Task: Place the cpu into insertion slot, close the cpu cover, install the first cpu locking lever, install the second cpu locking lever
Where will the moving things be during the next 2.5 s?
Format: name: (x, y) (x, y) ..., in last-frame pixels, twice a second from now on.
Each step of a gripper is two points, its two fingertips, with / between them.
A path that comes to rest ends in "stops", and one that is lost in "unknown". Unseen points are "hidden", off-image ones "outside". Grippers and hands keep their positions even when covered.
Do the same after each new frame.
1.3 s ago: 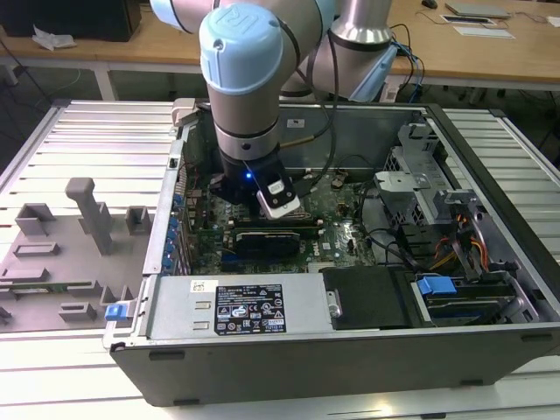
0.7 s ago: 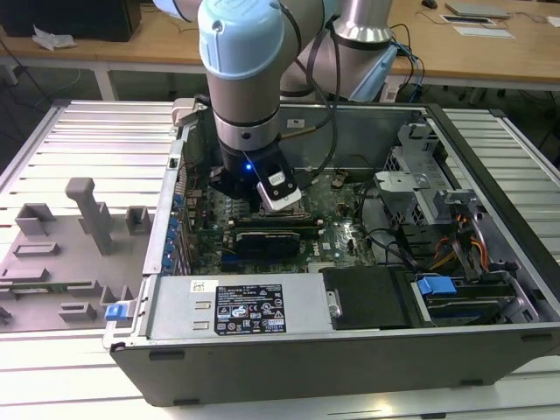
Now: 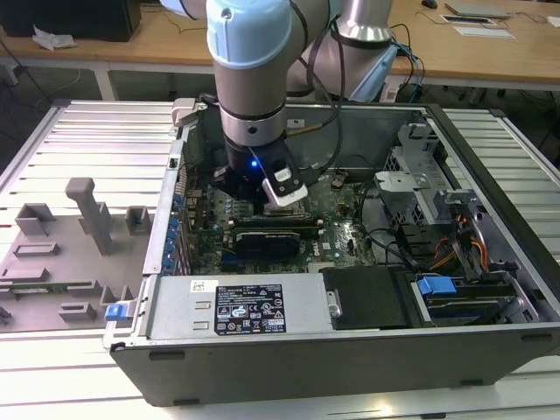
gripper: (259, 210)/(259, 210) (271, 210)/(270, 210) (280, 210)/(279, 210) (281, 204)/(281, 204) (281, 199)/(281, 199) (281, 195)/(281, 195)

